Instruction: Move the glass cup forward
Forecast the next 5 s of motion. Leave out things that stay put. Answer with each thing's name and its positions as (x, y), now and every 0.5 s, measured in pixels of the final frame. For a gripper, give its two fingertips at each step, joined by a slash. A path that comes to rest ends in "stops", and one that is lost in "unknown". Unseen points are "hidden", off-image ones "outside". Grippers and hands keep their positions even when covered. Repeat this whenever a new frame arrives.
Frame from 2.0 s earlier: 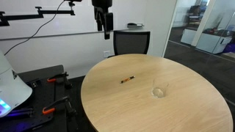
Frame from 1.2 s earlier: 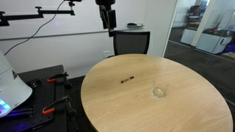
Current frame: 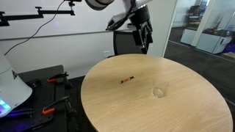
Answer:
gripper: (146, 52)/(151, 43) (149, 55)/(154, 46) (142, 64)/(152, 56) (144, 71)/(155, 63) (147, 78)/(158, 71) (149, 82)/(159, 75) (151, 85)/(160, 78) (152, 88)/(161, 82) (152, 90)/(161, 84) (149, 92)/(158, 85) (147, 92)/(154, 87)

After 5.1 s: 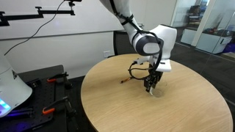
clear glass cup: (159, 88) (158, 88) (158, 88) (157, 88) (154, 90) (149, 94) (144, 100) (139, 101) (135, 102) (132, 103) (131, 103)
gripper: (148, 92)/(153, 88) (152, 89)/(153, 89) (153, 90)/(153, 89) (153, 91)/(154, 91) (149, 93)/(149, 93) (142, 96)/(143, 96) (136, 103)/(137, 102) (131, 105)/(132, 105) (125, 103)/(126, 103) (124, 105)/(125, 105) (123, 106)/(124, 106)

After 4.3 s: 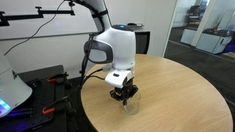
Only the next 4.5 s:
gripper: (124, 104)/(125, 104) (123, 106)/(124, 106) (122, 107)/(122, 106) (120, 107)/(124, 106) (118, 106)/(128, 103) (113, 105)/(131, 99) (114, 100)/(132, 91) (124, 82)/(139, 72) (131, 55)/(141, 48) (131, 47)/(138, 42)

